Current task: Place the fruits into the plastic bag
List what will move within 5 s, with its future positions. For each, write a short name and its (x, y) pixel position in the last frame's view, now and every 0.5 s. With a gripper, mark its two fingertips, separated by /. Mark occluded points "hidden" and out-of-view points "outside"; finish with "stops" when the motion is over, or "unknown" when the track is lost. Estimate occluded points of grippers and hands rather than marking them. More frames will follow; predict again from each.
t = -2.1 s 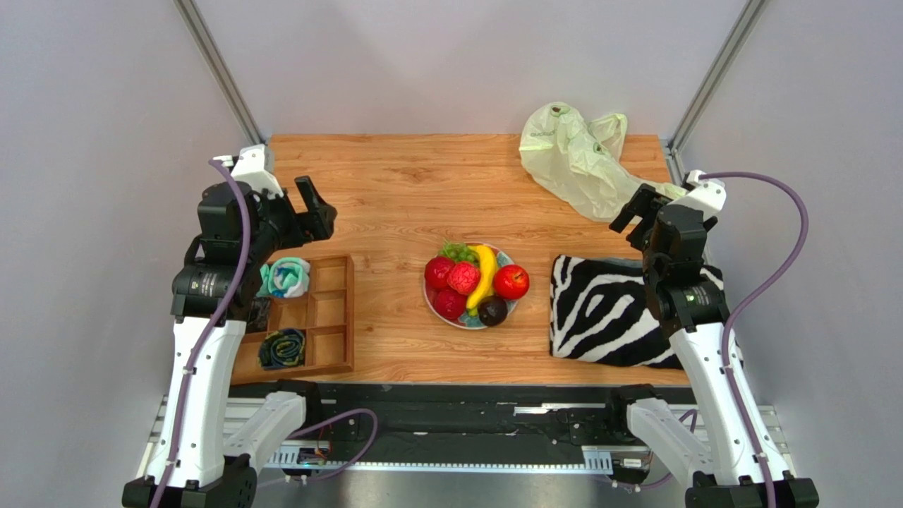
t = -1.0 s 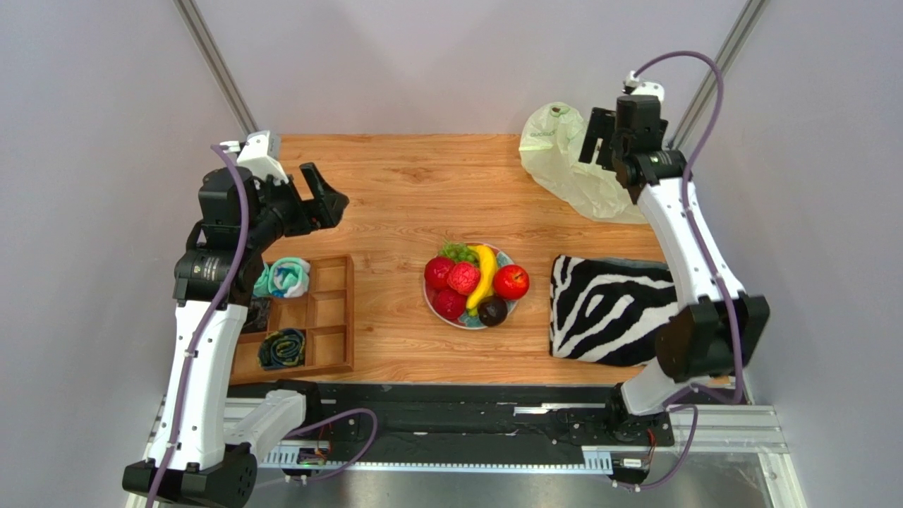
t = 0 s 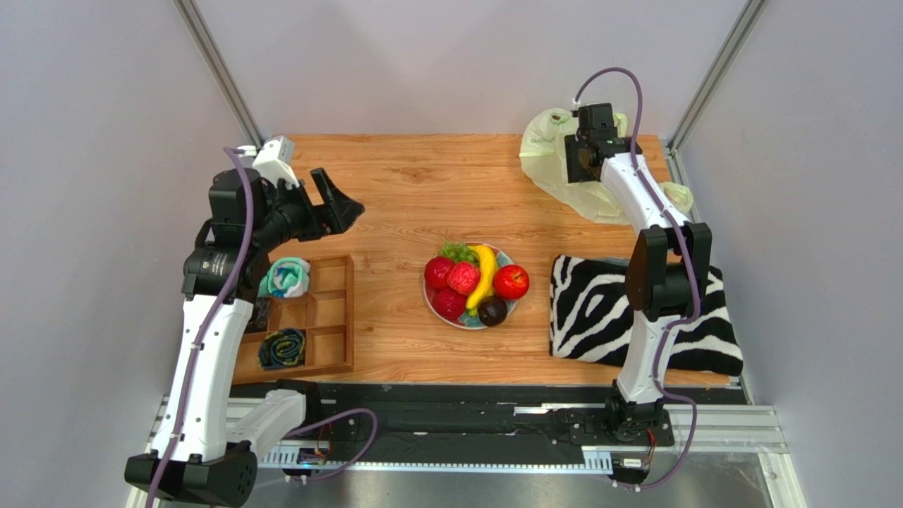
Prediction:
pale green plastic bag: (588, 168) (581, 173) (520, 188) (429, 191) (405, 201) (389, 203) (378, 197) (416, 193) (413, 217) (419, 209) (433, 175)
robot's left gripper: (328, 212)/(361, 205) (333, 213)/(364, 206) (352, 203)/(379, 194) (367, 200)/(391, 187) (368, 221)/(392, 203) (378, 214)/(378, 214) (376, 159)/(376, 159) (391, 183)/(391, 183) (391, 202)/(391, 202) (391, 205)/(391, 205) (379, 197)/(387, 203)
robot's right gripper: (579, 178)/(596, 175) (574, 179)/(574, 179) (489, 169)/(489, 169) (418, 200)/(418, 200) (394, 227)/(394, 226) (399, 230)/(412, 220) (468, 118)/(500, 113) (511, 126)/(533, 134) (452, 181)/(465, 192) (416, 181)/(416, 183) (455, 128)/(455, 128)

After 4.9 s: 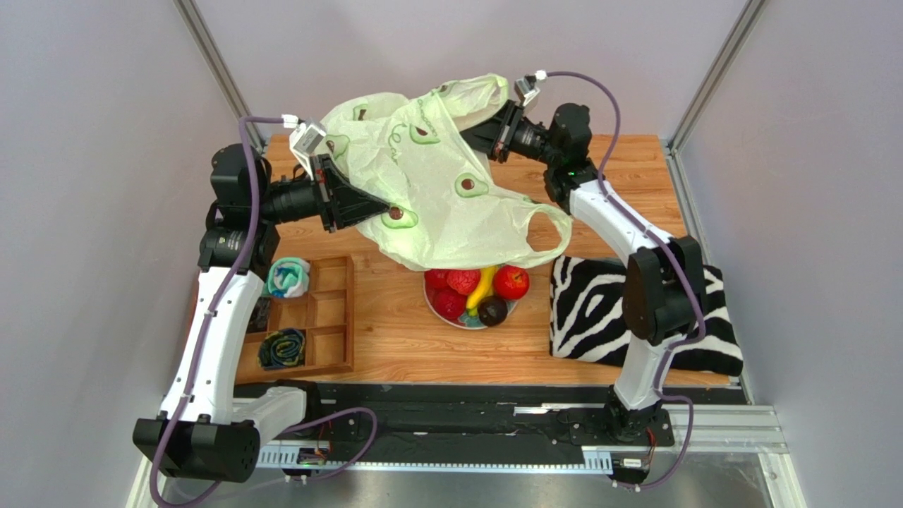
pale green plastic bag: (439, 179) (415, 162) (394, 194) (396, 209) (401, 216) (387, 212) (384, 224) stops
robot's left gripper: (389, 203)/(389, 203) (324, 195)/(355, 192) (271, 191)/(310, 180) (341, 192)/(371, 183) (361, 203)/(369, 202) (336, 207)/(336, 207) (345, 197)/(345, 197) (340, 191)/(340, 191) stops
robot's right gripper: (451, 136)/(451, 136) (432, 114)/(432, 114) (392, 139)/(392, 139) (381, 151)/(382, 151) (381, 156)/(381, 156) (394, 148)/(394, 148) (425, 166)/(425, 166) (414, 169)/(441, 170) (447, 156)/(478, 156) (510, 229)/(543, 235) (504, 266)/(537, 272)

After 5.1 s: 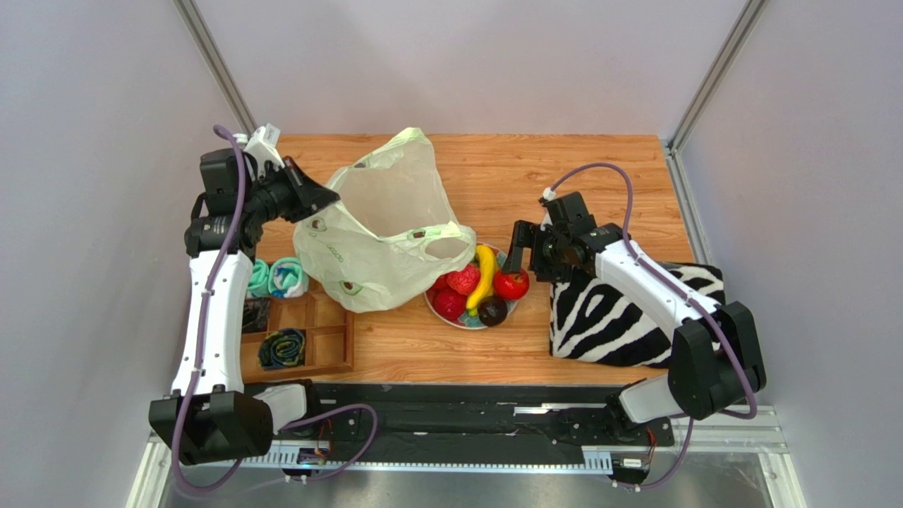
pale green plastic bag: (382, 230) (382, 231) (382, 231) (380, 230) (371, 239) (358, 259) (357, 263) (359, 263) (363, 259) (365, 254) (369, 228)
red tomato: (511, 282) (511, 283) (517, 278) (514, 232) (462, 204) (397, 242) hidden hidden hidden hidden hidden
robot's left gripper: (337, 195)/(337, 195) (338, 195)/(338, 195) (338, 194)/(338, 194) (339, 193)/(339, 193) (342, 195)/(342, 195) (343, 198)/(343, 198) (344, 202)/(344, 202) (343, 201)/(343, 201) (342, 201)/(342, 201) (341, 201)/(341, 201) (326, 174)/(326, 174)
robot's right gripper: (502, 272)/(536, 278) (496, 278)/(528, 284) (499, 278)/(526, 284) (518, 225)/(548, 229) (422, 195)/(448, 189) (376, 254)/(399, 245) (373, 268)/(403, 255) (378, 265)/(408, 252) (423, 234)/(449, 226) (427, 253)/(446, 247) (415, 211)/(415, 211)

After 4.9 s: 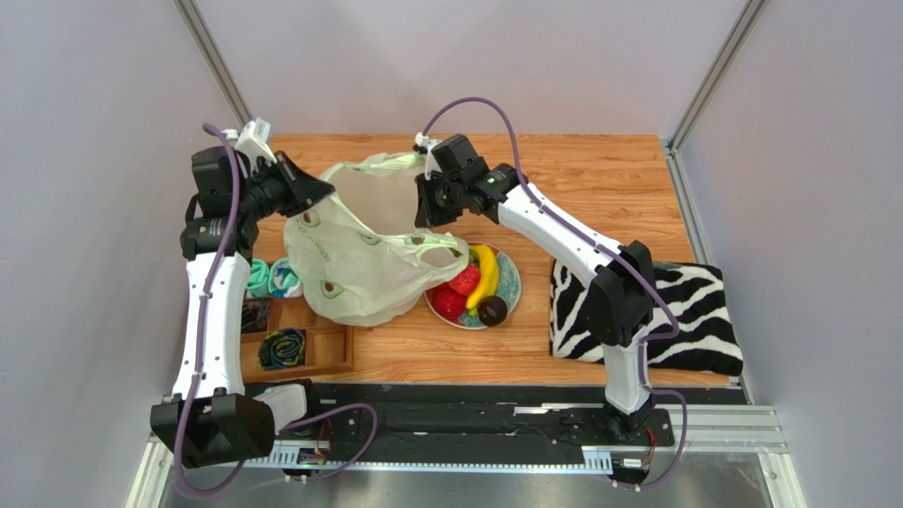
pale green plastic bag: (367, 243) (374, 181) (381, 178) (389, 168) (397, 164) (392, 179) stops
red tomato: hidden hidden hidden hidden (409, 213) (399, 221) (393, 224) (392, 224) (392, 224) (392, 224) hidden
robot's left gripper: (332, 186)/(332, 186) (324, 159)/(324, 159) (335, 156)/(335, 156) (339, 137)/(339, 137) (338, 136)/(338, 136) (342, 166)/(342, 166) stops
robot's right gripper: (418, 224)/(418, 224) (415, 173)/(415, 173) (422, 167)/(422, 167) (437, 157)/(437, 157) (442, 155)/(443, 155) (431, 180)/(441, 179) (452, 198)/(486, 194) (466, 266)/(499, 260) (454, 271)/(486, 267) (451, 273)/(482, 269) (455, 275)/(477, 272)

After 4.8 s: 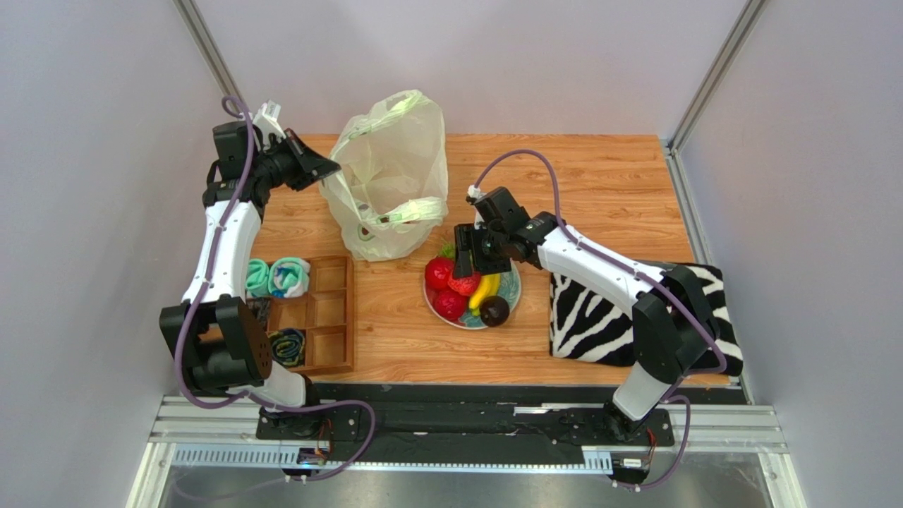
red strawberry: (464, 279) (466, 277) (473, 177) (423, 167) (412, 199) hidden hidden hidden hidden (420, 219) (420, 219)
robot's left gripper: (339, 165)/(339, 165) (339, 165)/(339, 165) (340, 173)/(340, 173) (341, 177)/(341, 177) (341, 178)/(341, 178) stops
robot's right gripper: (455, 276)/(478, 273) (457, 272)/(479, 269) (481, 173)/(505, 173) (404, 155)/(427, 149) (403, 182)/(430, 174) (400, 182)/(433, 173) (413, 170)/(446, 162) (484, 210)/(517, 211) (478, 254)/(507, 252) (476, 263)/(503, 259) (477, 266)/(498, 263)

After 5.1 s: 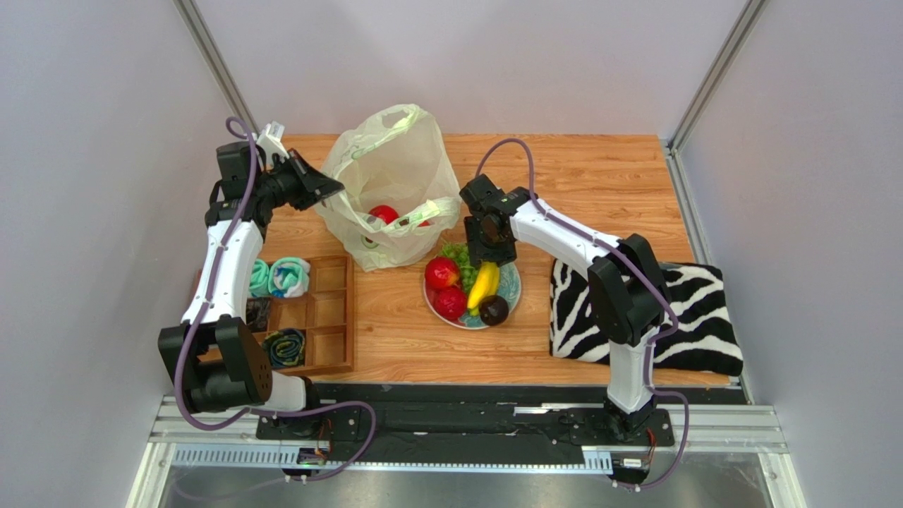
yellow banana: (484, 277) (484, 275) (487, 269) (503, 229) (489, 143) (427, 159) (425, 188) (410, 197) (402, 211) (399, 217) (397, 219)
dark round fruit: (494, 310) (494, 310) (494, 310) (494, 292) (493, 270) stops
robot's right gripper: (479, 266)/(498, 264) (480, 266)/(496, 265) (484, 255)/(499, 255) (505, 228)/(521, 230) (495, 136)/(511, 139) (424, 143)/(440, 142) (426, 185)/(441, 183) (410, 187)/(425, 185) (397, 202)/(421, 197) (396, 202)/(420, 197) (404, 176)/(435, 167)

